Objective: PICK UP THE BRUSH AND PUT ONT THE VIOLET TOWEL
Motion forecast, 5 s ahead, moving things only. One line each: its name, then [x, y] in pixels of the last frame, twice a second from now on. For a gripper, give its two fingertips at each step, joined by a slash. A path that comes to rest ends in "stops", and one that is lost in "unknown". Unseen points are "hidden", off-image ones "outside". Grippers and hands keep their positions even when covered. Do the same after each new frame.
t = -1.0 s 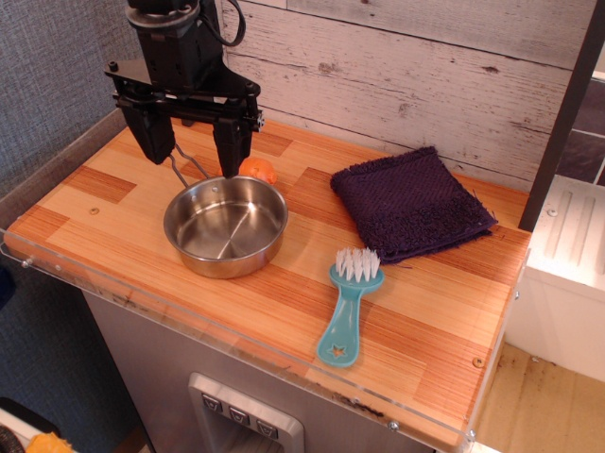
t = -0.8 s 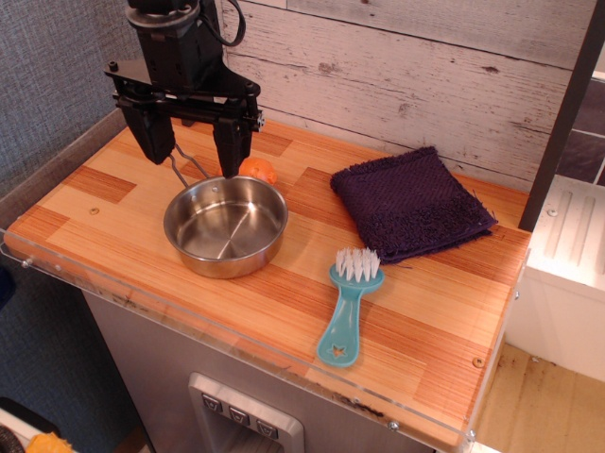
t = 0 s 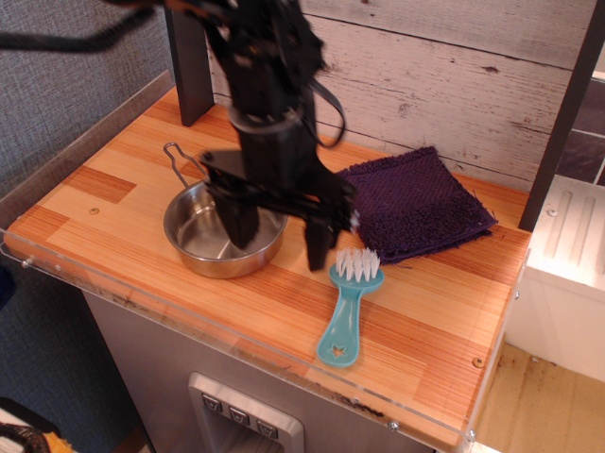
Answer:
teal brush with white bristles: [350, 305] [350, 305] [350, 305] [359, 307] [423, 323] [428, 326] [430, 327] [430, 324] [431, 317] [411, 292] [385, 130]
black robot gripper: [242, 248]/[316, 270] [283, 298]/[356, 319] [311, 325]/[366, 344] [318, 313]/[353, 325] [320, 243]/[338, 247] [348, 217]/[364, 220] [314, 238]/[365, 249] [337, 280]/[408, 309] [376, 326]/[445, 372] [364, 311]/[428, 343] [348, 151]/[414, 171]

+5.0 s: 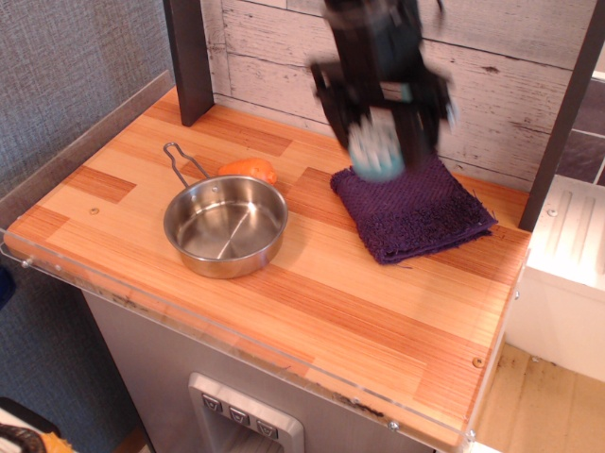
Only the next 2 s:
teal brush with white bristles: [385, 130] [382, 137] [407, 201] stops
black robot gripper: [348, 151]/[414, 171] [348, 158]/[405, 174] [369, 204]/[426, 225] [325, 151]/[389, 166] [240, 126]/[301, 143]

